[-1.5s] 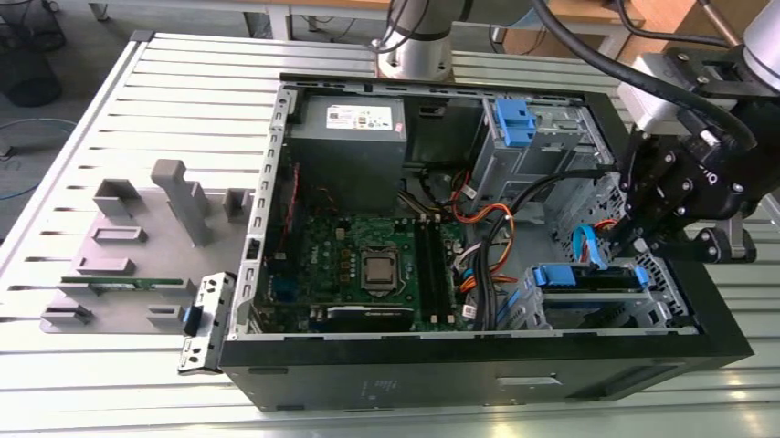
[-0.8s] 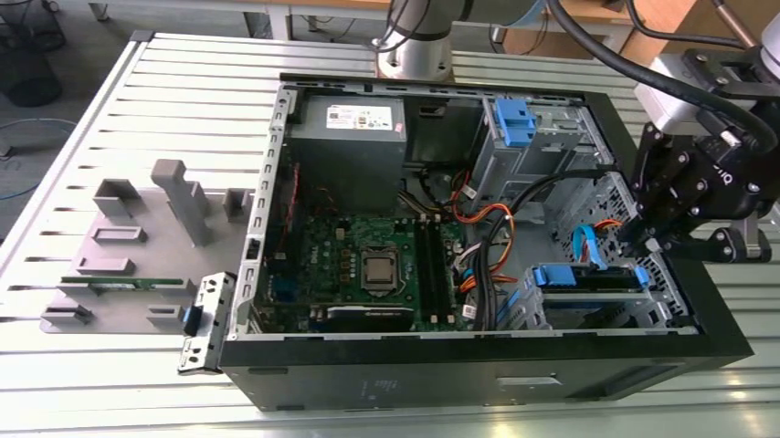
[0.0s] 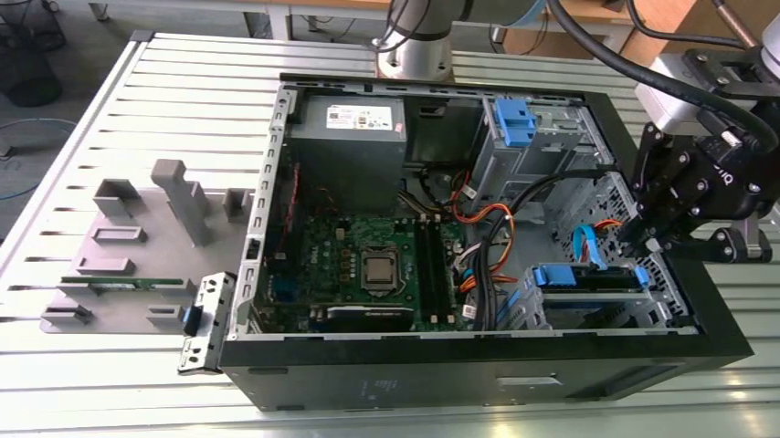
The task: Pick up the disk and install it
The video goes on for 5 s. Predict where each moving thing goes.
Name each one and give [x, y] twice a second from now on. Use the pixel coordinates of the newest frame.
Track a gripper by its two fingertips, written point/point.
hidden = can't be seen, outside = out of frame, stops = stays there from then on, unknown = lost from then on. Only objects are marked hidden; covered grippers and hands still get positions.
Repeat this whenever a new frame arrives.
robot gripper: [615, 236]/[626, 254] [613, 233]/[623, 251] [610, 230]/[620, 247] [607, 226]/[617, 244] [605, 223]/[615, 241] [605, 220]/[616, 240] [606, 216]/[618, 240] [606, 213]/[620, 239] [607, 209]/[622, 238] [612, 211]/[628, 240] [614, 214]/[630, 243]

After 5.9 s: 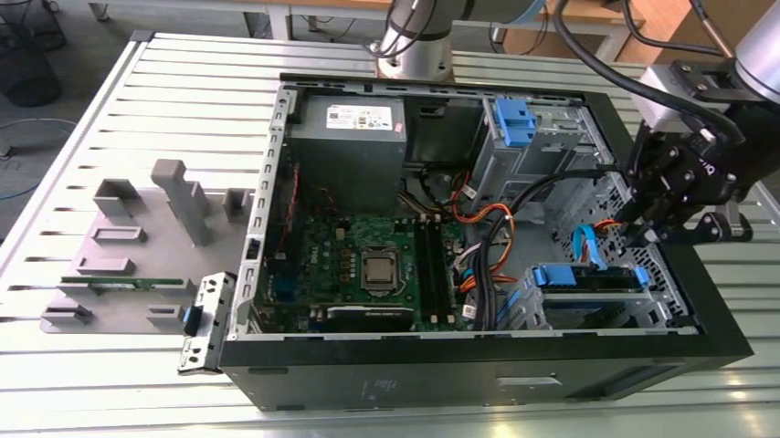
robot gripper: [613, 217]/[629, 246] [613, 217]/[629, 246] [614, 218]/[628, 244] [616, 223]/[626, 240] [616, 225]/[624, 239] [615, 226]/[622, 239] [615, 227]/[620, 239] [611, 228]/[615, 239] [608, 231]/[613, 242] [609, 238]/[614, 249] [610, 244]/[615, 255]

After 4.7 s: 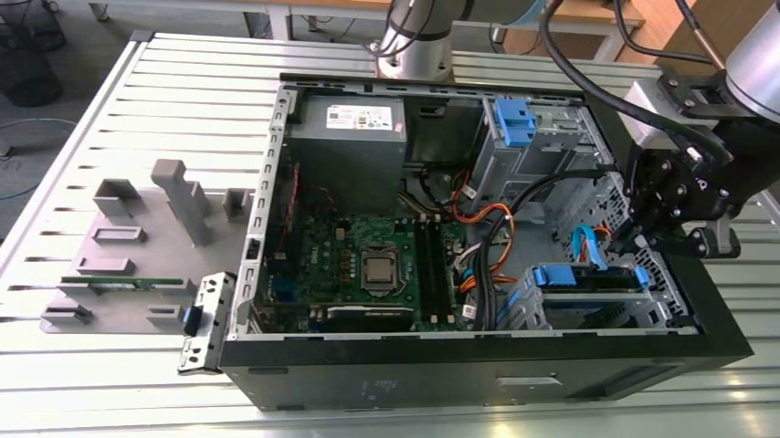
robot gripper: [609, 241]/[614, 252] [611, 245]/[616, 256] [613, 250]/[617, 261] [614, 254]/[619, 265] [615, 258]/[620, 269] [615, 260]/[620, 271] [614, 261]/[619, 272] [612, 260]/[620, 276] [611, 257]/[623, 281] stops

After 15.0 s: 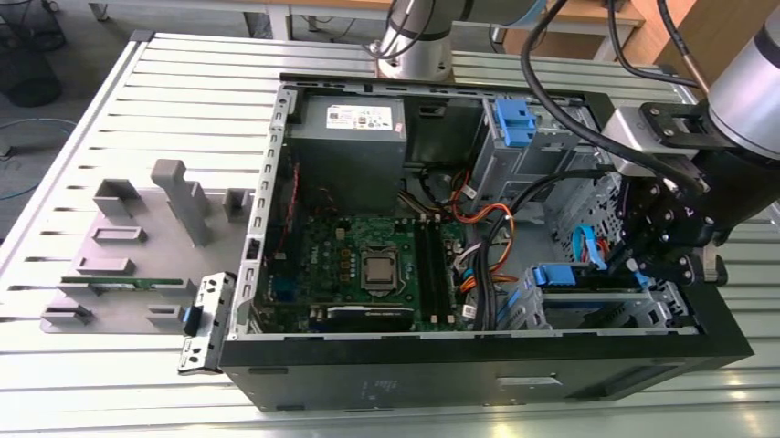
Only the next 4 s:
robot gripper: [604, 264]/[609, 275] [604, 264]/[609, 275] [605, 263]/[611, 276] [606, 259]/[615, 277] [607, 255]/[619, 279] [609, 251]/[623, 279] [614, 245]/[628, 272] [619, 239]/[633, 265] [622, 236]/[636, 262]

